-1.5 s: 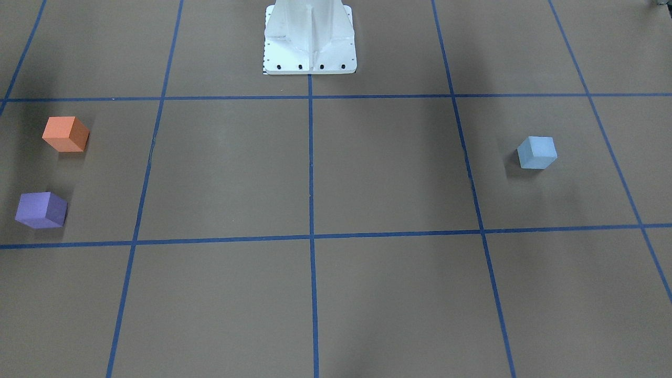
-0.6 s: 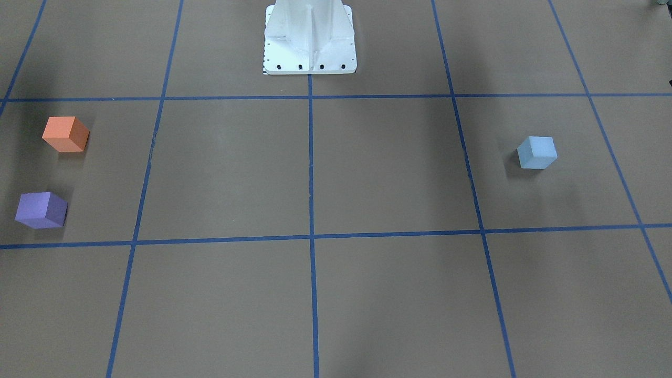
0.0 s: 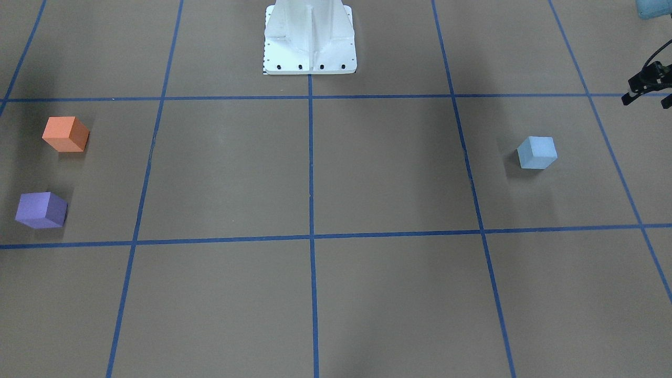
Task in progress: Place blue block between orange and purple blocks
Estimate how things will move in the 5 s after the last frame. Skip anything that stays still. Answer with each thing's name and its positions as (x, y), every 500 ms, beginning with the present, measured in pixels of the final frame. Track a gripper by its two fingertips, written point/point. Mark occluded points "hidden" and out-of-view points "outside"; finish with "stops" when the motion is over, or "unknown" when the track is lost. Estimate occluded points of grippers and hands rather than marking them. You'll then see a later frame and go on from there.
light blue block: (537, 152) (537, 152) (537, 152) (537, 152) (537, 152) (515, 151) (441, 146) (366, 142) (317, 145) (275, 151) (257, 154)
robot's left gripper: (661, 106)/(624, 102) (601, 124)/(565, 120) (558, 144)/(523, 143) (559, 147)/(525, 147) (559, 150)/(525, 150) (553, 151)/(524, 151) (503, 152)/(484, 152) (386, 139)/(365, 139) (297, 151)/(275, 153) (270, 151)/(247, 152) (273, 149)/(236, 150)
robot's right gripper: outside outside outside outside outside outside outside outside outside outside (7, 149)/outside

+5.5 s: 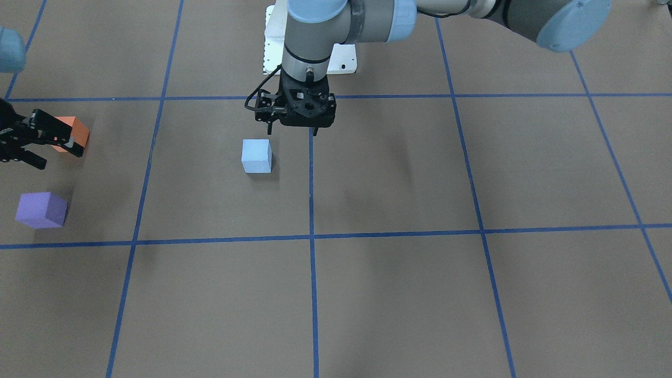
light blue block: (257, 156) (257, 156) (257, 156) (257, 156) (257, 156) (257, 156) (231, 154) (204, 152) (127, 153) (56, 154) (43, 163)
robot's left gripper: (314, 134)/(273, 132) (410, 126)/(370, 121) (485, 139)/(444, 134) (492, 142)/(452, 137) (492, 143)/(451, 138) (491, 143)/(451, 138) (489, 141)/(449, 138) (486, 142)/(446, 138) (483, 144)/(444, 141) (481, 144)/(442, 141) (476, 142)/(436, 139)
robot's right gripper: (83, 154)/(48, 165) (189, 153)/(154, 160) (270, 140)/(233, 143) (277, 140)/(241, 141) (272, 148)/(238, 150) (273, 156)/(240, 158) (277, 164)/(253, 166) (238, 158)/(212, 159) (136, 164)/(107, 164) (78, 159)/(49, 159) (64, 168)/(37, 168)

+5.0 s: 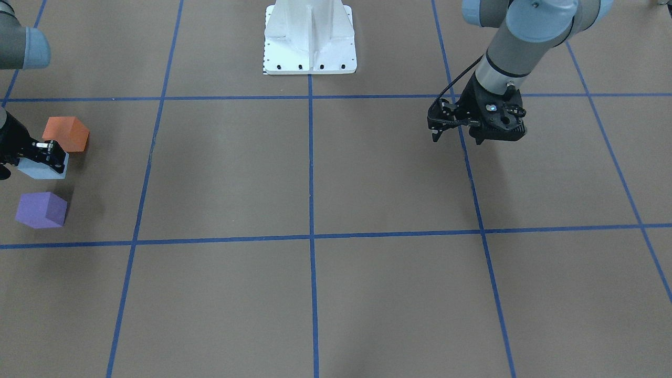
light blue block: (43, 163) (47, 167) (49, 171) stops
robot's left gripper: (476, 142)/(436, 139) (473, 141)/(434, 138) (472, 141)/(433, 138) (469, 140)/(430, 137) (466, 140)/(427, 137) (466, 140)/(427, 137) (473, 136)/(434, 132) (565, 138)/(522, 131) outside/(635, 117) outside outside
robot's right gripper: (64, 168)/(37, 168) (67, 172)/(41, 172) (70, 178)/(46, 179) (69, 178)/(45, 179) (70, 179)/(43, 179) (73, 175)/(36, 176) (38, 161)/outside outside outside outside outside

